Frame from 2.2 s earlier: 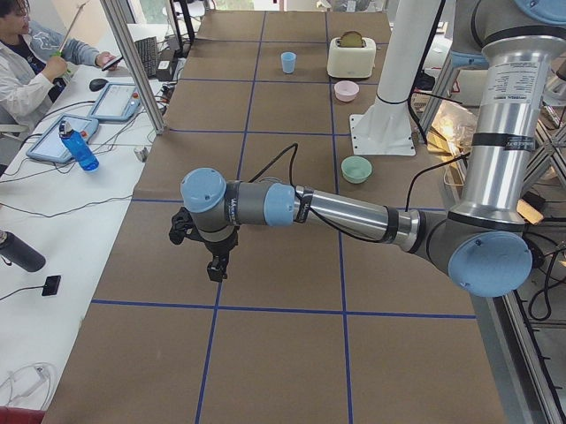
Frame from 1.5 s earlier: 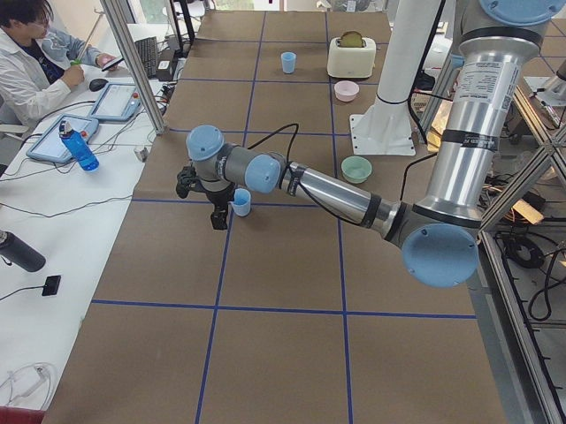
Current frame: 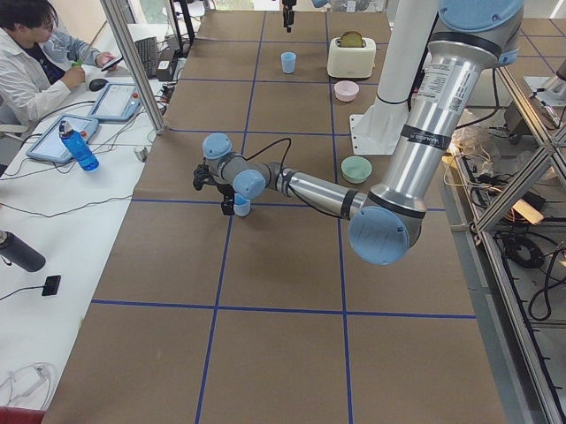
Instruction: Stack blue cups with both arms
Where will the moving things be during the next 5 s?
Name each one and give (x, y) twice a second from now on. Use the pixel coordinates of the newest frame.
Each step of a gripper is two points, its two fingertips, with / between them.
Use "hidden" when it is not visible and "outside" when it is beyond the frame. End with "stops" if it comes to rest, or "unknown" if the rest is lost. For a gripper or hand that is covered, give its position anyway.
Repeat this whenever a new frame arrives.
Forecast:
robot's left gripper: (232, 214)/(236, 193) (234, 213)/(238, 194) (235, 213)/(239, 195) (236, 213)/(240, 197) (238, 215)/(241, 199) (238, 214)/(241, 199) (238, 214)/(241, 200) (240, 211)/(242, 203) (241, 208)/(241, 205) stops
robot's right gripper: (288, 30)/(285, 25) (287, 35)/(284, 30) (283, 44)/(280, 38) (283, 46)/(279, 40) (284, 49)/(280, 43) (285, 53)/(282, 47) (286, 54)/(283, 48) (288, 55)/(285, 50) (289, 56)/(287, 52) stops

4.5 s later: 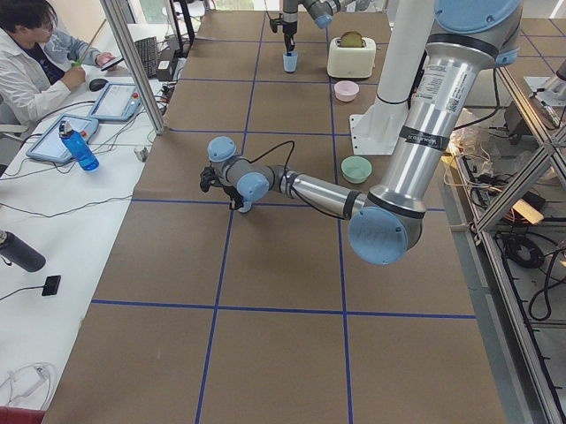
light blue cup: (243, 200) (243, 194) (242, 189) (242, 183) (252, 160) (262, 137) (269, 121) stops
robot's left gripper: (241, 206)/(241, 205) (241, 204)/(241, 204) (241, 201)/(241, 201) (239, 181)/(239, 180) (249, 145)/(249, 144) (265, 128)/(265, 127) (271, 124)/(270, 124) (273, 126)/(273, 126) (273, 126)/(273, 126) (273, 127)/(272, 126) (273, 129)/(272, 121)
robot's right gripper: (288, 55)/(288, 55) (288, 55)/(287, 55) (287, 54)/(287, 54) (283, 52)/(283, 52) (272, 50)/(272, 49) (270, 58)/(270, 57) (273, 69)/(273, 69) stops

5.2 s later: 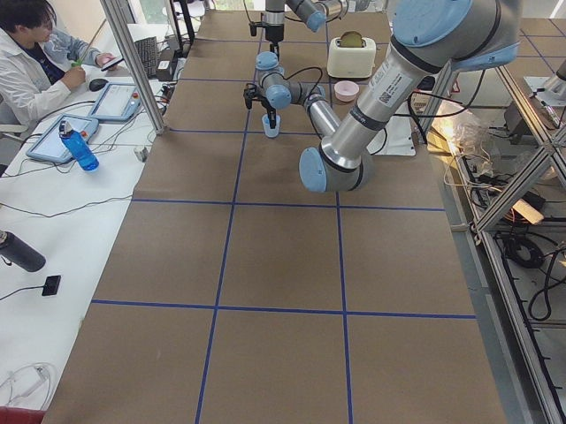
light blue cup: hidden (274, 87) (271, 93) (267, 103) (267, 106) (268, 108) (270, 110) (271, 117) (271, 122) stops
robot's left gripper: (272, 128)/(271, 119) (262, 130)/(261, 121) (247, 147)/(248, 136) (239, 159)/(241, 148) (238, 161)/(240, 150) (238, 162)/(240, 151) (238, 162)/(240, 151) (238, 162)/(240, 151) (236, 162)/(238, 151) (222, 165)/(226, 151) (207, 182)/(216, 161)
robot's right gripper: (273, 71)/(273, 71) (271, 78)/(271, 77) (267, 89)/(267, 89) (263, 97)/(263, 97) (267, 101)/(267, 101) (268, 102)/(268, 101) (269, 103)/(269, 102) (270, 104)/(269, 101) (269, 103)/(266, 94) (250, 67)/(249, 58) (240, 33)/(239, 22)

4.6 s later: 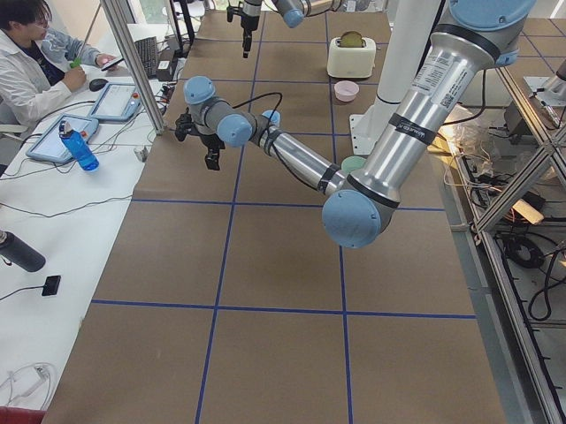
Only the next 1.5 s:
robot's left gripper: (218, 169)/(223, 151) (203, 189)/(214, 168) (187, 239)/(202, 214) (196, 298)/(211, 268)
robot's right gripper: (245, 58)/(244, 48) (241, 26)/(240, 16) (256, 4)/outside outside

